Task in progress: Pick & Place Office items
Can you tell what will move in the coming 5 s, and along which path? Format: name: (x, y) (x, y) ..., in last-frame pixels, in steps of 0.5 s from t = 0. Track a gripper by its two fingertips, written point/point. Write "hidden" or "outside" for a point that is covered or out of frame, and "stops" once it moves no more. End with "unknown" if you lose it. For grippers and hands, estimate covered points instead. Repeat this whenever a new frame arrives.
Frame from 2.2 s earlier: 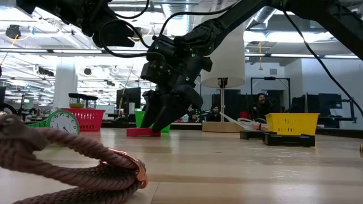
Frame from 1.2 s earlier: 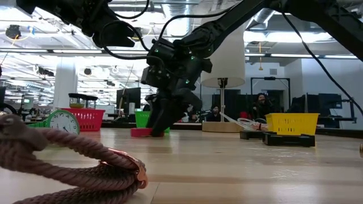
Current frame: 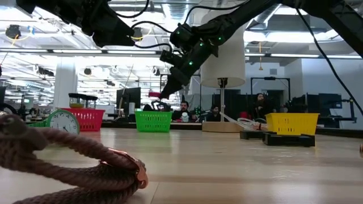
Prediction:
red rectangular block: (159, 95) (155, 129) stops
robot's left gripper: (135, 44)/(134, 35) (135, 44)/(134, 35) (135, 44)/(134, 35) (135, 44)/(134, 35) (135, 44)/(134, 34) (135, 43)/(134, 34) (135, 42)/(135, 33) (136, 41)/(136, 31) (138, 36)/(138, 27) (140, 30)/(140, 19) (141, 29)/(141, 17)
robot's right gripper: (159, 97)/(160, 96) (160, 99)/(161, 96) (160, 98)/(161, 97) (168, 83)/(169, 83) (192, 68)/(190, 72) (239, 33)/(232, 42) (314, 49)/(309, 58) outside outside outside outside

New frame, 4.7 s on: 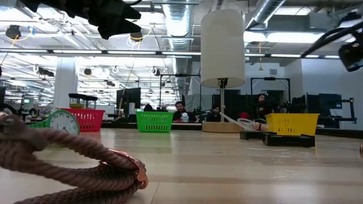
robot's right gripper: outside outside outside outside outside outside outside outside outside outside (303, 83)/(304, 82)

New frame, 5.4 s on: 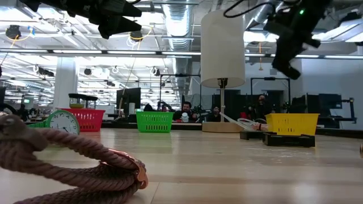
small black office item: (288, 70) (288, 100) (289, 118) (291, 125) (291, 127) stops
robot's left gripper: (141, 27)/(141, 15) (141, 26)/(140, 13) (141, 26)/(140, 13) (141, 26)/(140, 13) (141, 26)/(140, 13) (144, 11)/outside (160, 1)/outside outside outside outside outside
robot's right gripper: (274, 69)/(274, 69) (278, 103)/(278, 103) (281, 115)/(282, 115) (279, 116)/(285, 115) (272, 91)/(274, 93) (264, 79)/(262, 85) (233, 65)/(231, 69) (218, 66)/(217, 69) (230, 67)/(224, 69) (276, 12)/(262, 20) outside

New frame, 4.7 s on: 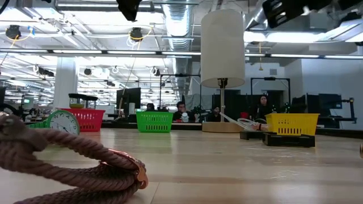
robot's right gripper: outside outside outside outside outside outside outside outside/(361, 5) outside outside outside

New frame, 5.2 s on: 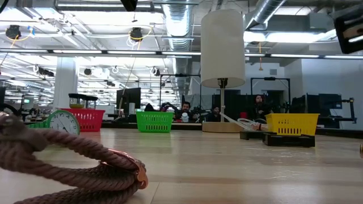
hourglass with blue sand: hidden hidden hidden hidden hidden hidden hidden hidden hidden (352, 73) (293, 69)
robot's right gripper: outside outside outside outside outside outside outside outside outside outside (305, 50)/(271, 56)

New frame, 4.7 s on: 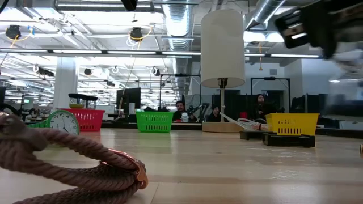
hourglass with blue sand: (352, 73) (254, 67) (196, 77) (161, 95) (158, 102) (155, 109) (154, 111) stops
robot's right gripper: outside/(331, 58) (262, 55)/(241, 58) (198, 69)/(187, 69) (160, 86)/(151, 87) (154, 99)/(145, 100) (157, 101)/(147, 103) (156, 98)/(141, 101) (161, 75)/(150, 82) (193, 55)/(179, 67) (212, 31)/(198, 46) (271, 10)/(249, 27)

